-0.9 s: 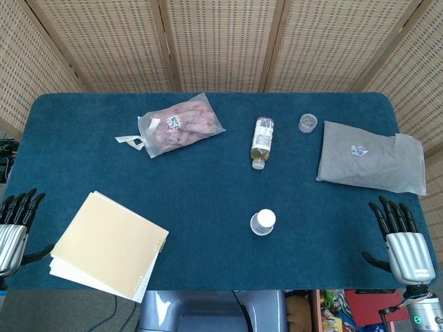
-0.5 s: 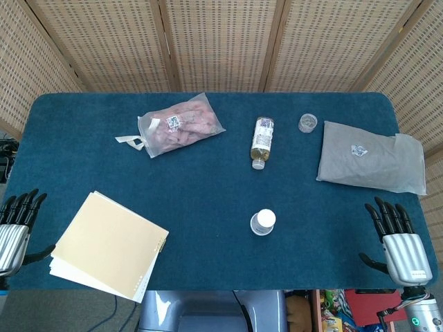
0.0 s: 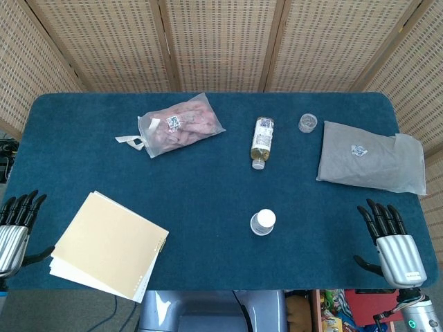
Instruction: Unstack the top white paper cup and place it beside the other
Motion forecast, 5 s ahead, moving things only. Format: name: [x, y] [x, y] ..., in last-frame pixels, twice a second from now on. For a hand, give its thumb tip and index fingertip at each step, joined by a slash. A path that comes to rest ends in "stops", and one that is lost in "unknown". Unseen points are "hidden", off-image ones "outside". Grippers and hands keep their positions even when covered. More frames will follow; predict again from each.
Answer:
left robot hand: [55, 247]/[46, 195] [55, 247]/[46, 195] [56, 247]/[48, 195] [60, 247]/[53, 196] [62, 248]/[56, 196] [63, 248]/[58, 197] [65, 249]/[60, 198] [66, 249]/[61, 198] stops
right robot hand: [354, 256]/[358, 206] [345, 256]/[347, 206] [310, 246]/[298, 206] [277, 246]/[264, 214] [262, 241]/[247, 214] [258, 232]/[243, 207] [262, 227]/[247, 203] [264, 225]/[251, 203] [265, 224]/[252, 204] stops

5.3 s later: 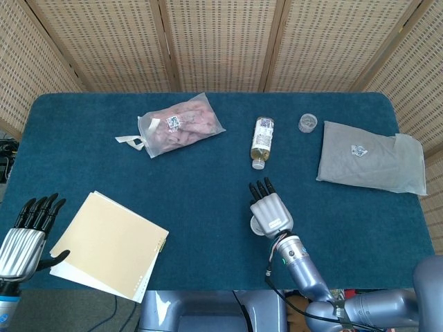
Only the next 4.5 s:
white paper cup: [263, 222] [262, 222] [262, 219] [266, 210] [282, 202] [295, 208] [301, 220] [304, 221] stops
right robot hand: [263, 224]/[253, 206] [263, 224]/[253, 207] [263, 221]/[253, 204] [267, 212]/[255, 196] [282, 204]/[270, 188] [296, 209]/[285, 192] [305, 219]/[295, 201] [310, 221]/[301, 198] [312, 223]/[303, 188] [313, 225]/[302, 180]

